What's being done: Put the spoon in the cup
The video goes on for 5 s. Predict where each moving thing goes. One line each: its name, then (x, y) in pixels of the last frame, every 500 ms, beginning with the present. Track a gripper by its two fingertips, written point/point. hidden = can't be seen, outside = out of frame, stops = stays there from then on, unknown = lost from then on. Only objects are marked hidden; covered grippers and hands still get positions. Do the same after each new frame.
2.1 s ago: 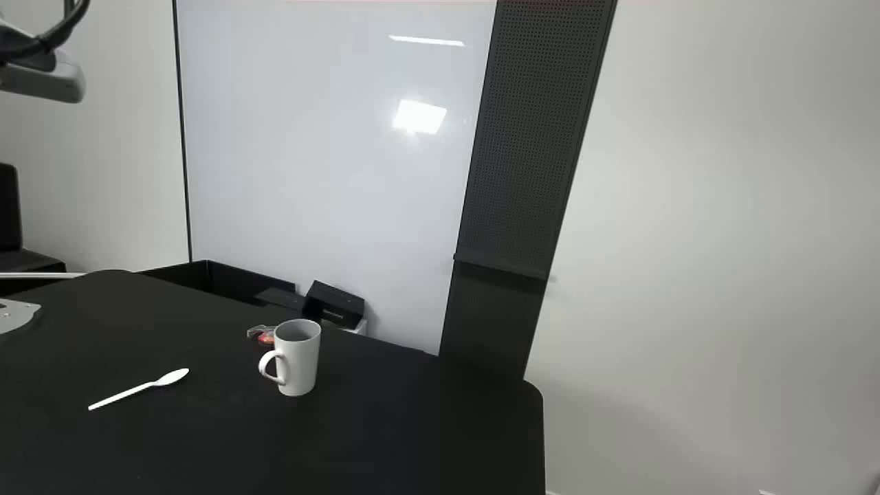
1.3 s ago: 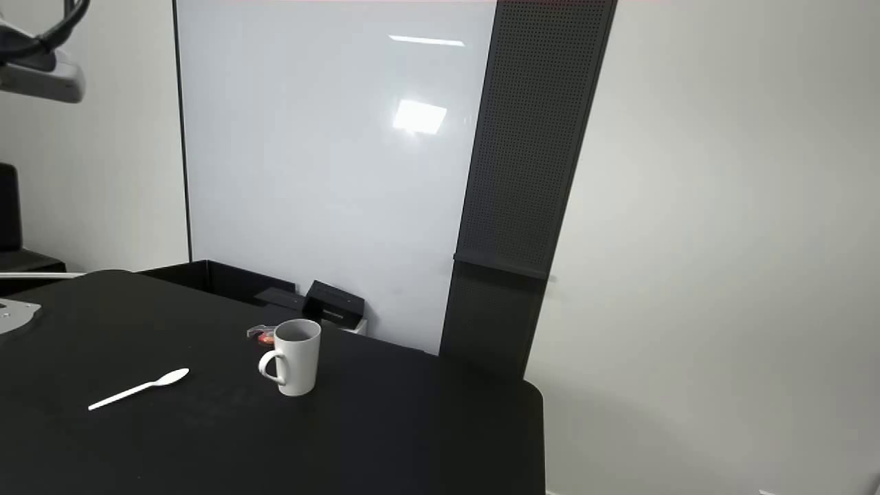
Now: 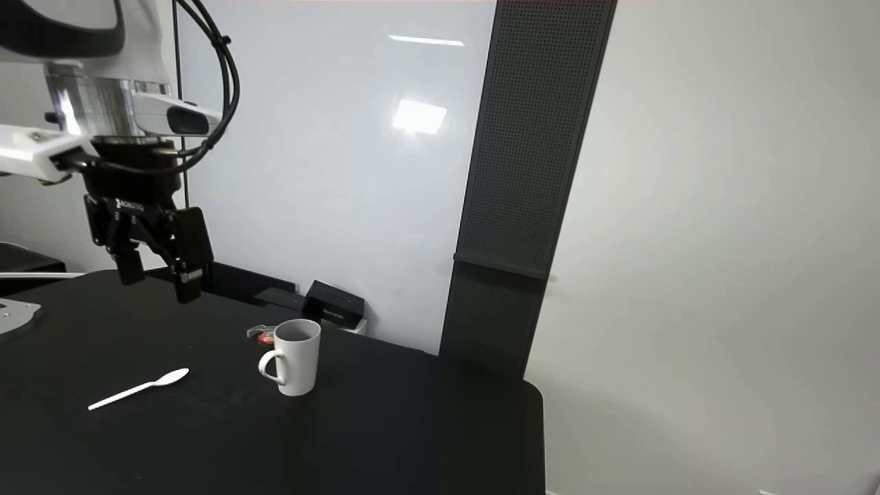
gripper: (189, 298)/(137, 281) (208, 297)/(174, 279) (164, 287)/(135, 273) (147, 293)/(123, 279) (143, 314)/(120, 300) (125, 340)/(104, 325) (121, 361)/(97, 346) (121, 362)/(96, 347) (117, 375)/(95, 357) (114, 393)/(103, 371) (117, 396)/(108, 375)

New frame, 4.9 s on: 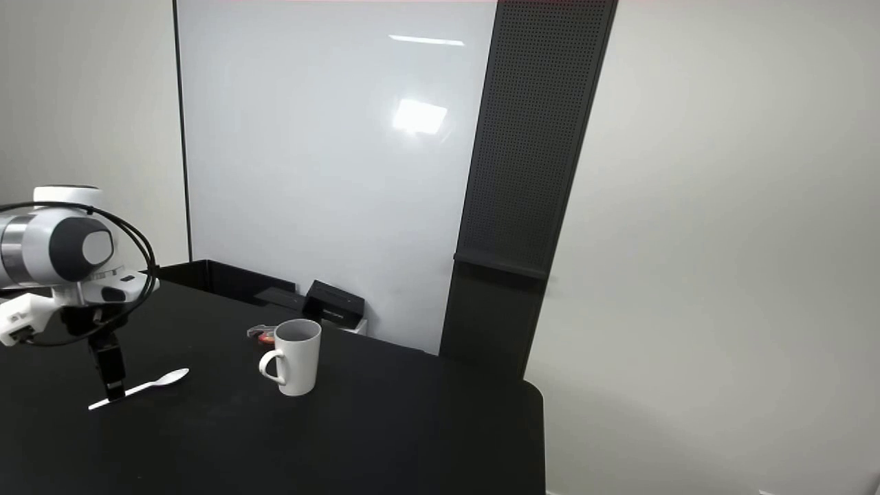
white plastic spoon: (142, 388) (142, 388) (142, 388) (142, 388) (144, 389) (161, 370) (181, 348) (199, 325) (217, 301) (234, 292) (252, 291)
gripper: (116, 396)/(107, 374) (119, 401)/(111, 380) (119, 407)/(111, 385) (119, 405)/(114, 391) (119, 401)/(117, 397) (148, 385)/(147, 381) (164, 358)/(164, 353) (174, 327)/(175, 322) (193, 299)/(196, 294) (213, 287)/(216, 283) (233, 284)/(237, 280)

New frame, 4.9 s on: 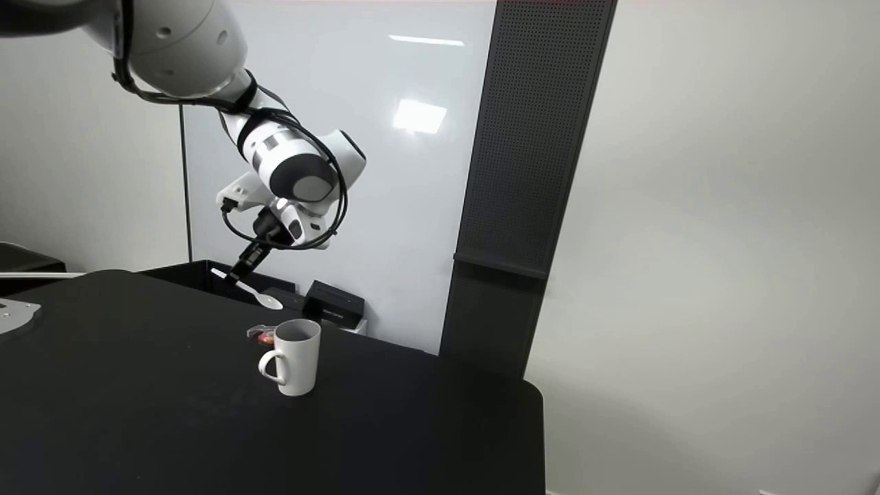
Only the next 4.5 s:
white plastic spoon: (249, 290) (260, 295) (269, 301) (280, 314) (285, 323) hidden hidden hidden hidden hidden
gripper: (229, 285)/(232, 280) (245, 285)/(249, 280) (250, 292)/(254, 288) (264, 305)/(269, 301) (265, 316)/(269, 312) (242, 324)/(257, 310) (230, 303)/(247, 280) (249, 294)/(247, 273) (291, 290)/(269, 274) (313, 280)/(279, 269)

